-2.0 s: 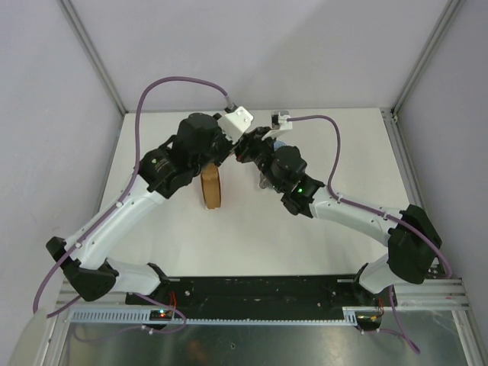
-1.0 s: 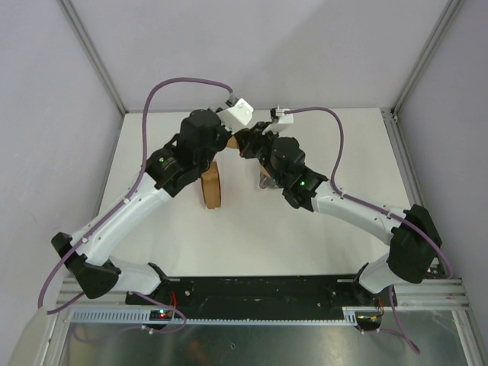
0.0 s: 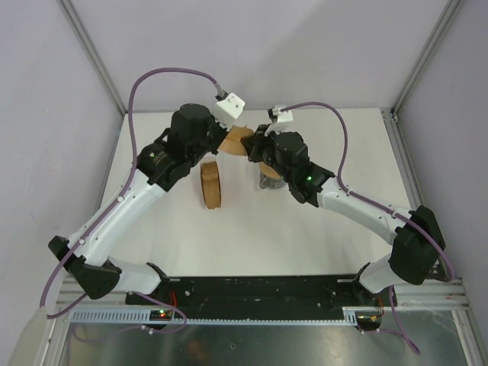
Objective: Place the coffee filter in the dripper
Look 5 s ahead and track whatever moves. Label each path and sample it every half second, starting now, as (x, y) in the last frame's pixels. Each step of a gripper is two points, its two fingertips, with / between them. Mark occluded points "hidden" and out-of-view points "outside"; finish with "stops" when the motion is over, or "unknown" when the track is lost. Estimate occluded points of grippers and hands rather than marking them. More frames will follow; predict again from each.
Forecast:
brown paper coffee filter: (236, 141) (239, 141) (252, 137) (267, 134) (271, 145) (273, 147) (276, 149) (278, 150) (281, 151) stops
robot's left gripper: (219, 127)/(219, 127) (219, 129)/(219, 129) (202, 117)/(228, 136) (196, 122)/(221, 139) (201, 127)/(225, 144) (203, 128)/(227, 146) (203, 129)/(228, 146) (204, 129)/(228, 147) (216, 133)/(238, 150) (220, 135)/(242, 152) (221, 135)/(242, 152)
robot's right gripper: (242, 139)/(242, 139) (246, 141)/(246, 141) (274, 135)/(274, 135) (283, 140)/(283, 140) (287, 151)/(287, 151) (284, 153)/(289, 152) (284, 155)/(295, 152) (278, 156)/(290, 152) (277, 155)/(293, 149) (277, 146)/(296, 139) (286, 128)/(286, 128)

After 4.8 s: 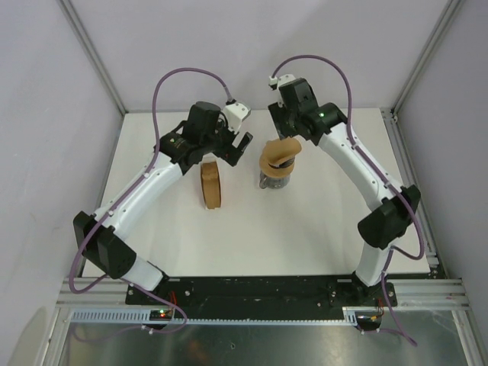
robot's right gripper: (282, 130)/(295, 124) (281, 151)/(281, 151) (276, 152)/(276, 152) (274, 160)/(274, 160) (272, 163)/(272, 163) (276, 153)/(276, 153) (277, 160)/(277, 160) (276, 160)/(276, 160) (272, 154)/(272, 154) stops

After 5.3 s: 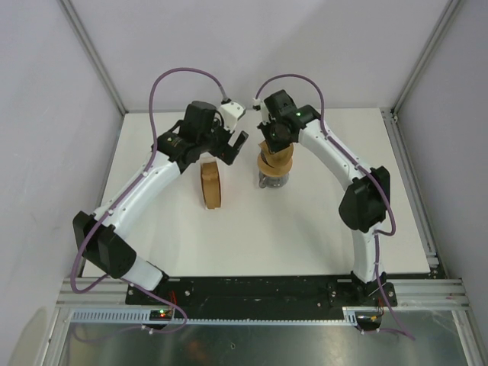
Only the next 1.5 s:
robot's left gripper: (216, 135)/(237, 151) (185, 125)/(210, 136) (141, 151)/(166, 150) (142, 162)/(166, 160)
robot's right gripper: (271, 152)/(271, 152) (319, 115)/(333, 113) (353, 153)/(378, 158) (358, 169)/(382, 176)

